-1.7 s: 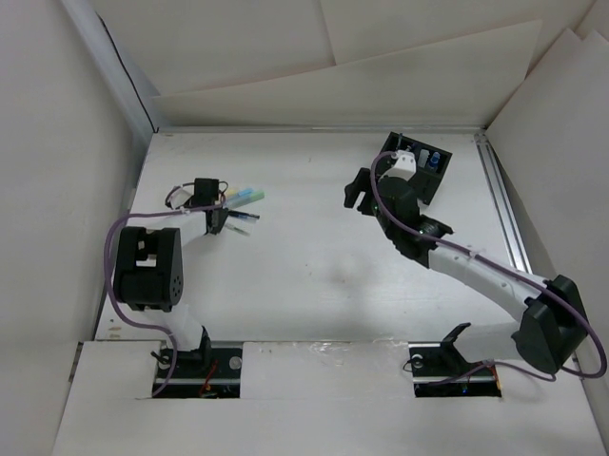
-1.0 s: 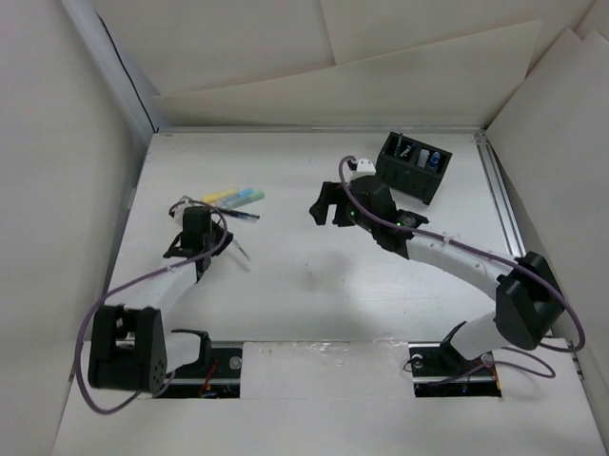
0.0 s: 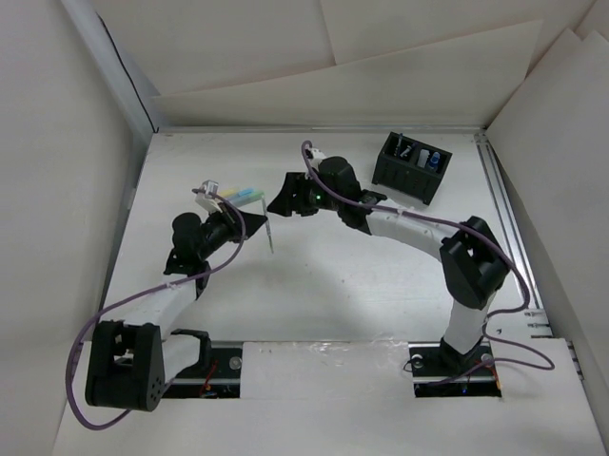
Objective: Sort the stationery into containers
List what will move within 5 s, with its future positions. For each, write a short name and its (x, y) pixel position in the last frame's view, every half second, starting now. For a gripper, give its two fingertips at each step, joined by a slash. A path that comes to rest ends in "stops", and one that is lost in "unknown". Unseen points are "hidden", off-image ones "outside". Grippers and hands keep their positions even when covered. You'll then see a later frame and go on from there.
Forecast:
white and green pen: (268, 226) (276, 231) (283, 231) (335, 186) (409, 126) hidden hidden hidden hidden hidden (407, 154)
left gripper: (266, 218)/(266, 221) (275, 221)/(275, 225) (282, 222)/(282, 226) (271, 217)/(269, 225) (251, 213)/(247, 226) (249, 213)/(243, 227) (247, 214)/(239, 227) (245, 215)/(236, 228) stops
right gripper: (267, 208)/(285, 215) (266, 209)/(283, 214) (267, 206)/(283, 211) (329, 165)/(340, 170) (415, 113)/(420, 118) (396, 134)/(404, 140) (377, 156)/(388, 161) (359, 177)/(372, 183) (347, 186)/(361, 192) (337, 192)/(351, 198) (330, 196)/(345, 202)

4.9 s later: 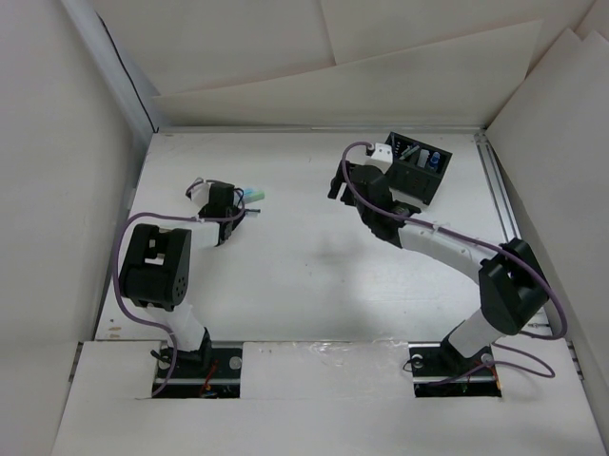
blue pen with clear cap: (236, 214) (236, 215) (236, 215) (237, 216) (237, 217) (237, 218) (237, 219) (237, 217) (239, 222) (246, 236) (265, 218)
blue highlighter: (237, 196) (237, 195) (237, 195) (237, 195) (237, 195) (237, 195) (237, 195) (242, 192) (248, 188) stops
yellow highlighter: hidden hidden hidden hidden hidden (219, 193) hidden hidden (220, 177) stops
left gripper: (244, 212)/(234, 227) (245, 213)/(235, 227) (247, 214)/(236, 227) (248, 216)/(237, 228) (250, 217)/(238, 228) (249, 220)/(236, 231) (249, 215)/(236, 230) (248, 211)/(237, 225) (246, 219)/(240, 227) (251, 235)/(248, 242) (268, 223)/(267, 228)
right gripper: (329, 197)/(344, 202) (332, 196)/(348, 202) (336, 195)/(351, 201) (339, 195)/(355, 200) (342, 194)/(358, 200) (341, 197)/(357, 202) (338, 202)/(354, 206) (340, 200)/(356, 205) (341, 198)/(358, 202) (318, 205)/(336, 209) (275, 215)/(294, 221)

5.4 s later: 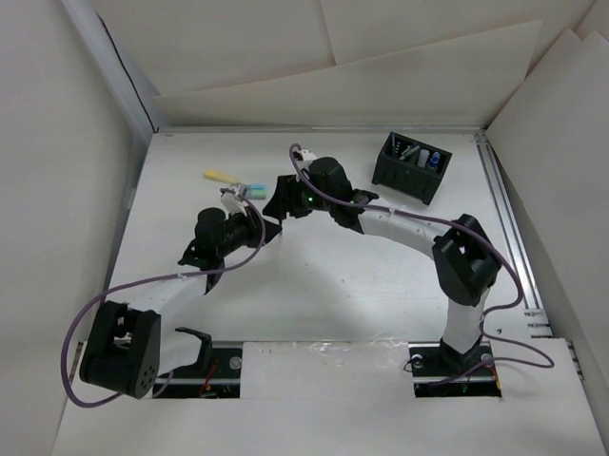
blue pen with clear cap: (280, 223) (297, 209) (354, 162) (407, 128) (403, 145) hidden hidden hidden (409, 151) stops
dark grey pen: (239, 207) (239, 207) (239, 207) hidden hidden hidden (239, 211) (247, 220) (269, 220) (289, 215) (298, 216)
green highlighter: (248, 195) (248, 195) (248, 195) (248, 195) (248, 195) (248, 195) (253, 195) (261, 196) stops
left gripper: (282, 227)/(281, 231) (285, 223)/(283, 228) (279, 216)/(275, 225) (263, 215)/(257, 225) (258, 216)/(249, 223) (257, 214)/(247, 221) (254, 217)/(247, 223) (256, 227)/(252, 232) (271, 229)/(269, 233) (287, 225)/(286, 229) (292, 229)/(291, 233)
right gripper: (264, 211)/(282, 219) (291, 189)/(301, 195) (356, 144)/(362, 150) (412, 114)/(417, 120) (398, 131)/(407, 139) (384, 141)/(398, 150) (367, 153)/(383, 160) (341, 165)/(356, 174) (303, 188)/(318, 198) (285, 203)/(301, 210) (291, 194)/(302, 199)

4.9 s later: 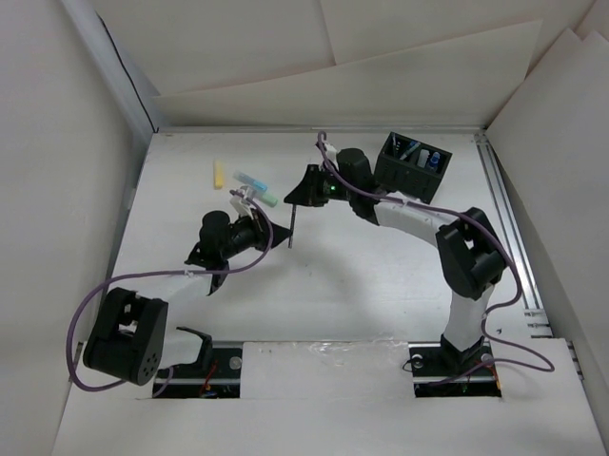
dark grey pen: (292, 221) (329, 186) (418, 109) hidden hidden hidden hidden hidden hidden (405, 151) (405, 151)
green highlighter: (261, 196) (261, 196) (261, 196) (261, 196) (261, 196) (261, 196) hidden hidden (260, 228) (290, 223) (300, 229)
left gripper: (291, 230)/(290, 234) (296, 227)/(294, 232) (286, 225)/(282, 232) (271, 222)/(267, 233) (265, 212)/(257, 221) (268, 193)/(257, 204) (280, 194)/(266, 204) (278, 204)/(266, 214) (273, 223)/(264, 232) (293, 226)/(291, 233) (303, 233)/(301, 239)
right gripper: (285, 199)/(296, 204) (326, 163)/(336, 170) (425, 98)/(429, 104) (390, 129)/(398, 136) (408, 142)/(417, 151) (378, 173)/(392, 181) (369, 171)/(380, 183) (360, 173)/(373, 185) (349, 177)/(364, 188) (304, 211)/(322, 218) (298, 208)/(315, 214)

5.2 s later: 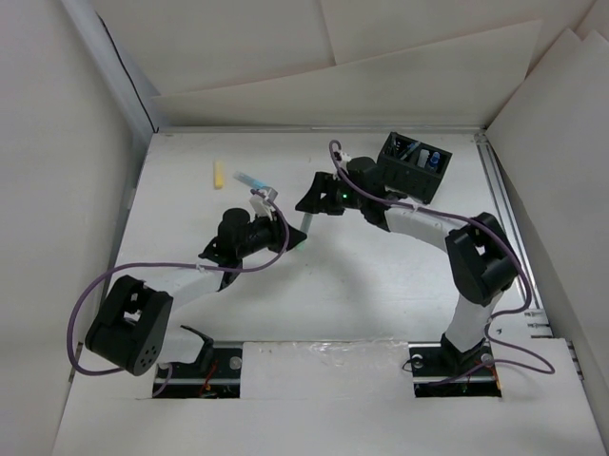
green highlighter: (304, 231) (299, 228) (299, 227) (361, 187) (424, 147) (448, 139) hidden hidden hidden hidden hidden
left gripper: (306, 235)/(304, 240) (304, 233)/(301, 239) (305, 231)/(302, 239) (305, 230)/(297, 244) (305, 229)/(292, 249) (304, 228)/(289, 250) (294, 226)/(282, 247) (285, 212)/(272, 229) (287, 181)/(271, 195) (280, 173)/(264, 190) (274, 175)/(260, 189)
right gripper: (296, 207)/(313, 213) (292, 213)/(307, 217) (291, 216)/(305, 219) (356, 177)/(367, 182) (422, 138)/(430, 145) (443, 137)/(450, 144) (431, 145)/(441, 157) (409, 153)/(425, 168) (376, 190)/(392, 196) (369, 204)/(384, 210) (364, 208)/(380, 213)

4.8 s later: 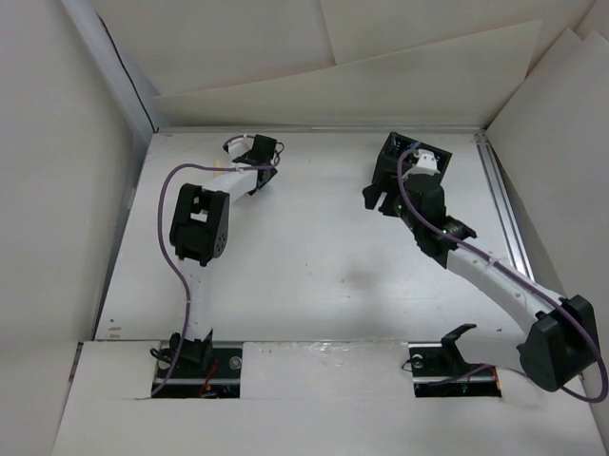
blue highlighter: (251, 181) hidden hidden (310, 226) (314, 224) (329, 215) (384, 175) (447, 135) hidden hidden hidden
left gripper: (276, 172)/(259, 188) (270, 180)/(262, 191) (299, 216)/(293, 225) (313, 231)/(308, 239) (318, 229)/(314, 237) (324, 228)/(314, 242) (324, 226)/(308, 244) (323, 227)/(307, 245) (315, 222)/(301, 239) (292, 187)/(276, 200) (248, 159)/(228, 179)
right gripper: (366, 207)/(383, 213) (359, 209)/(377, 215) (333, 206)/(355, 212) (313, 202)/(332, 210) (308, 209)/(323, 216) (320, 202)/(333, 209) (380, 161)/(390, 171) (444, 131)/(452, 139) (427, 155)/(435, 163) (421, 179)/(432, 190) (401, 190)/(415, 201)

